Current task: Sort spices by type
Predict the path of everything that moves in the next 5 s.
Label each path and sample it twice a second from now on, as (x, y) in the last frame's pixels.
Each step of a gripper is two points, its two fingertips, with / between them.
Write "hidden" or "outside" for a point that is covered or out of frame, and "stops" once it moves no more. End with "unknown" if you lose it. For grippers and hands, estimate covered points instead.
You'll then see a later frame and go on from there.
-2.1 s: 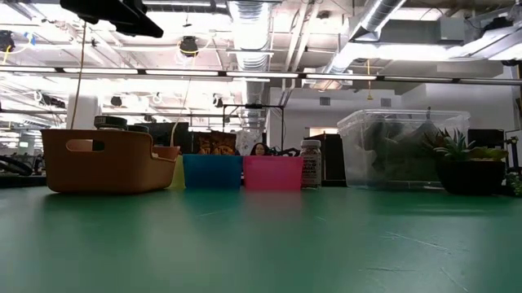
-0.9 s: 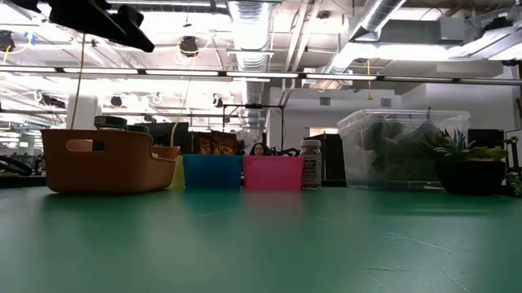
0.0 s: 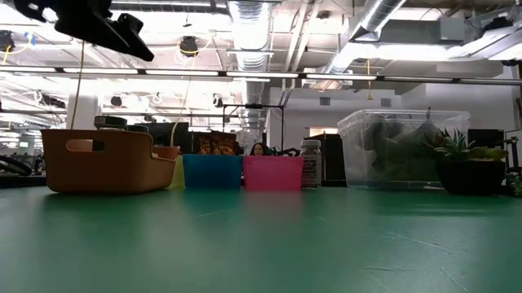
smoked paprika tin: hidden (501, 164) (383, 160) (347, 165) (325, 168) stops
robot's left gripper: (150, 57)/(128, 51) (157, 87)/(141, 82) (170, 86)/(157, 80) (171, 88)/(159, 81) (170, 89)/(158, 83) (177, 85)/(167, 78) (221, 91)/(214, 87) (240, 94)/(233, 91) (264, 97)/(260, 95) (307, 112)/(303, 112) (300, 124)/(296, 123)
robot's right gripper: outside (510, 156)/(520, 161) (380, 154)/(389, 157) (319, 159)/(325, 159) (312, 126)/(318, 126) (321, 118)/(333, 119) (327, 100)/(342, 101) (362, 118)/(378, 114) (369, 102)/(389, 105) (371, 143)/(391, 142) (344, 147)/(360, 148)

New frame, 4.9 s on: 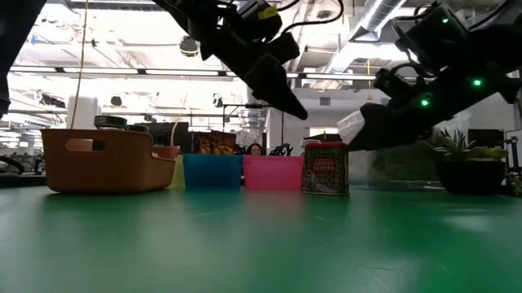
smoked paprika tin: (325, 168) (318, 168) (309, 168) (309, 168) (272, 167) (242, 166) (242, 166) (242, 166) (238, 166) (242, 144) (224, 130)
robot's left gripper: (307, 117)/(305, 115) (294, 130)/(286, 129) (289, 134)/(280, 133) (280, 140)/(278, 138) (250, 128)/(248, 127) (245, 131)/(247, 127) (242, 132)/(252, 124) (244, 143)/(256, 138) (238, 152)/(245, 148) (243, 143)/(244, 142) (222, 84)/(224, 82)
robot's right gripper: (350, 148)/(366, 148) (335, 148)/(347, 151) (336, 139)/(334, 145) (328, 164)/(338, 165) (273, 181)/(287, 178) (280, 179)/(294, 173) (285, 183)/(298, 176) (299, 168)/(313, 160) (300, 167)/(315, 159) (300, 167)/(315, 159) (304, 170)/(319, 162)

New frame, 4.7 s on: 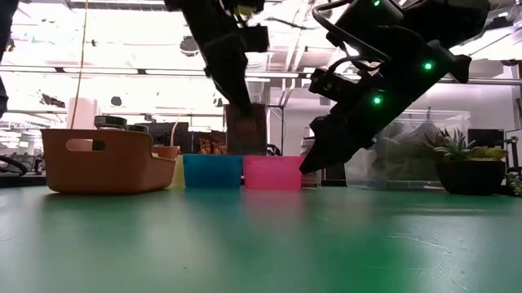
smoked paprika tin: (246, 129) (208, 131) (170, 132) (167, 158) (168, 161) hidden hidden hidden hidden hidden hidden
robot's left gripper: (247, 119)/(247, 116) (199, 79)/(201, 79) (172, 114)/(176, 118) (167, 139)/(170, 142) (168, 139)/(173, 142) (175, 125)/(181, 129) (146, 73)/(129, 62) (39, 28)/outside outside outside outside
robot's right gripper: (303, 170)/(317, 161) (303, 170)/(318, 162) (301, 168)/(317, 160) (301, 167)/(316, 159) (298, 164)/(313, 157) (299, 165)/(315, 158) (307, 161)/(325, 153) (294, 116)/(316, 118) (282, 81)/(303, 89) (284, 33)/(306, 52) (286, 26)/(308, 47)

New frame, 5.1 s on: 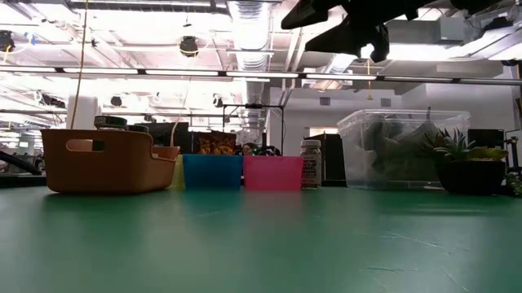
spice jar with pale label: hidden hidden hidden hidden hidden hidden (268, 99) (262, 102) (260, 113) (262, 134) (257, 151)
robot's left gripper: outside outside outside outside (151, 87)/(118, 86) (243, 97)/(243, 97) (258, 82)/(264, 81) (247, 91)/(253, 90) (254, 102)/(261, 102) (257, 116)/(264, 117) (251, 133)/(257, 132)
robot's right gripper: (286, 26)/(308, 47) (286, 26)/(308, 47) (286, 25)/(308, 47) (288, 34)/(310, 57) (307, 51)/(330, 66) (313, 94)/(335, 103) (298, 139)/(320, 146) (290, 144)/(305, 145) (317, 119)/(327, 128) stops

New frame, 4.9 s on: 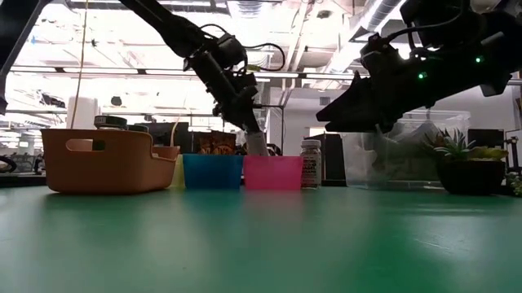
spice jar with pale label: (257, 150) (257, 155) (257, 160) stops
white-capped spice jar with printed label: (311, 164) (311, 164) (311, 164) (311, 164) (311, 164) (311, 164) (311, 164) (311, 164) (311, 158) (307, 135) (288, 146)
robot's left gripper: (252, 130)/(258, 129) (254, 147)/(259, 146) (256, 145)/(262, 145) (275, 106)/(279, 107) (304, 88)/(311, 88) (312, 118)/(323, 119) (316, 141)/(328, 136) (314, 148)/(324, 147) (315, 147)/(323, 147) (312, 108)/(318, 106) (288, 119)/(292, 118)
robot's right gripper: (318, 117)/(327, 128) (318, 116)/(327, 128) (318, 117)/(327, 128) (319, 120)/(328, 130) (327, 122)/(335, 132) (340, 110)/(347, 123) (341, 110)/(348, 124) (340, 109)/(348, 123) (341, 111)/(348, 124) (342, 114)/(350, 127) (343, 110)/(350, 123)

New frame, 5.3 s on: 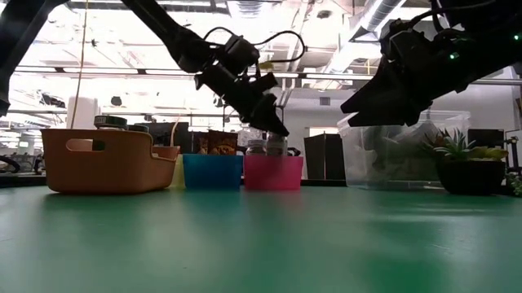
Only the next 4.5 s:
white-capped spice jar with printed label: (277, 152) (277, 163) stops
robot's left gripper: (282, 132)/(288, 133) (281, 138)/(287, 138) (301, 89)/(308, 86) (308, 66)/(312, 65) (278, 24)/(280, 18) outside (154, 22)/(141, 8) (121, 51)/(104, 33) (105, 63)/(84, 48) (62, 60)/(26, 42)
robot's right gripper: (343, 109)/(349, 122) (342, 109)/(349, 123) (348, 99)/(355, 111) (351, 64)/(357, 79) (362, 47)/(365, 60) (374, 35)/(380, 51) (381, 31)/(375, 60) (424, 9)/(405, 42) (433, 17)/(411, 50) (438, 52)/(415, 85)

